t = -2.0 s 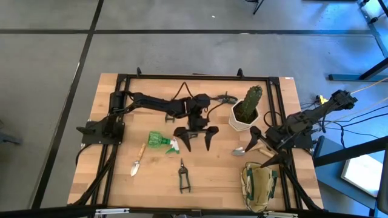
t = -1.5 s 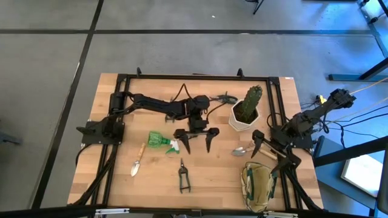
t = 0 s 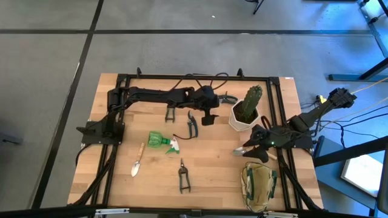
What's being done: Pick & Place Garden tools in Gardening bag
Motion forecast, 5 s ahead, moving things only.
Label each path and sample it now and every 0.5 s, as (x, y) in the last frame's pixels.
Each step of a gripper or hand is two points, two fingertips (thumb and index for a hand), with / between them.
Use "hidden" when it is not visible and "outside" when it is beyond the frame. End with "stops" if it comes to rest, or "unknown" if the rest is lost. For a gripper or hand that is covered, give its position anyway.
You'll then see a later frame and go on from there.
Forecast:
human hand: outside outside (196, 211)/(193, 205) (198, 210)/(194, 203) (201, 207)/(197, 200) (202, 206)/(198, 199) (199, 210)/(196, 204) (197, 214)/(194, 208) outside outside outside
robot's left gripper: (217, 101)/(218, 115) (215, 98)/(216, 111) (212, 84)/(212, 90) (222, 77)/(222, 84) (220, 86)/(219, 93) (218, 89)/(218, 95) (218, 93)/(217, 99) (218, 94)/(217, 100) (216, 104)/(214, 108) (212, 114)/(208, 116) (208, 128)/(204, 130)
robot's right gripper: (243, 156)/(243, 147) (244, 158)/(243, 149) (245, 160)/(244, 150) (245, 160)/(244, 150) (245, 159)/(243, 149) (245, 160)/(243, 149) (244, 161)/(242, 151) (248, 147)/(244, 137) (248, 140)/(249, 136) (251, 135)/(251, 134) (252, 132)/(252, 131)

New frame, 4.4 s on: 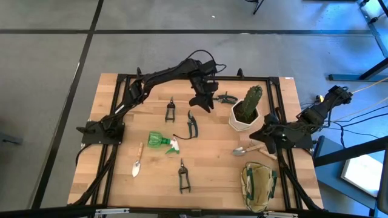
robot's left gripper: (213, 111)/(210, 114) (208, 124)/(203, 126) (219, 140)/(219, 140) (233, 128)/(233, 128) (235, 128)/(235, 128) (232, 127)/(232, 127) (229, 124)/(229, 124) (225, 127)/(225, 127) (224, 127)/(224, 127) (224, 126)/(224, 126) (233, 131)/(234, 131)
robot's right gripper: (250, 137)/(250, 136) (252, 132)/(252, 131) (252, 131)/(252, 131) (252, 128)/(253, 128) (256, 125)/(257, 125) (263, 116)/(263, 116) (267, 107)/(268, 107) (272, 101)/(273, 101) (279, 94)/(280, 94) (287, 89)/(288, 89) (287, 87)/(288, 87)

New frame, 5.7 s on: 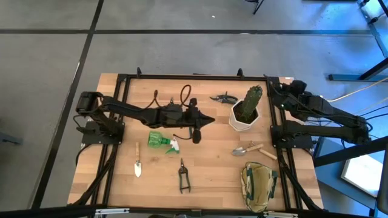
robot's left gripper: (215, 120)/(215, 120) (214, 125)/(214, 125) (214, 129)/(213, 129) (213, 123)/(213, 124) (211, 108)/(211, 108) (208, 108)/(208, 108) stops
robot's right gripper: (283, 83)/(284, 83) (280, 75)/(281, 75) (274, 74)/(275, 74) (269, 82)/(270, 82) (269, 87)/(269, 88) (266, 92)/(267, 93) (261, 96)/(262, 96) (257, 97)/(258, 97) (249, 96)/(249, 96) (243, 97)/(244, 97) (235, 98)/(236, 98)

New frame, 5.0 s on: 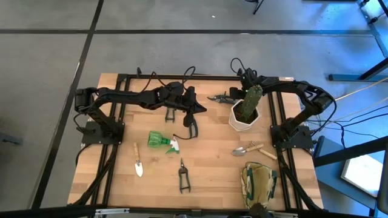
robot's right gripper: (235, 98)/(236, 98) (234, 97)/(235, 97) (234, 98)/(235, 98) (235, 99)/(236, 99) (234, 99)/(235, 99) (226, 99)/(227, 99) (227, 97)/(228, 97) (234, 92)/(234, 92) (249, 89)/(249, 89) (258, 91)/(259, 91) (268, 89)/(269, 89)

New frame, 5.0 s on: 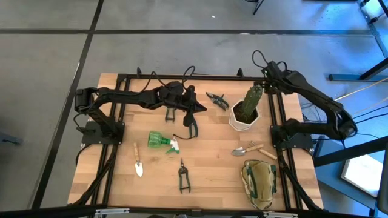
robot's right gripper: (268, 89)/(269, 89) (273, 93)/(274, 93) (275, 96)/(276, 96) (275, 101)/(276, 101) (273, 105)/(273, 105) (267, 113)/(268, 113) (271, 111)/(271, 111) (271, 112)/(271, 112) (270, 116)/(270, 116) (269, 119)/(269, 119) (262, 119)/(262, 119)

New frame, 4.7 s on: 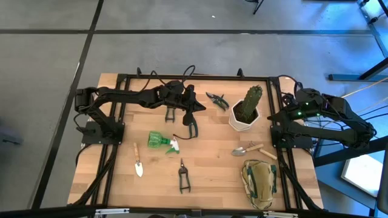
robot's left gripper: (206, 109)/(206, 109) (206, 109)/(206, 109) (206, 109)/(206, 109) (206, 110)/(206, 110) (206, 110)/(206, 110) (208, 109)/(208, 109) (207, 102)/(207, 102) (209, 85)/(209, 85) (220, 85)/(220, 85) (220, 85)/(219, 89) (220, 86)/(218, 95)
robot's right gripper: (267, 119)/(267, 118) (254, 125)/(254, 125) (249, 135)/(249, 135) (245, 148)/(245, 148) (243, 156)/(243, 155) (242, 150)/(242, 149) stops

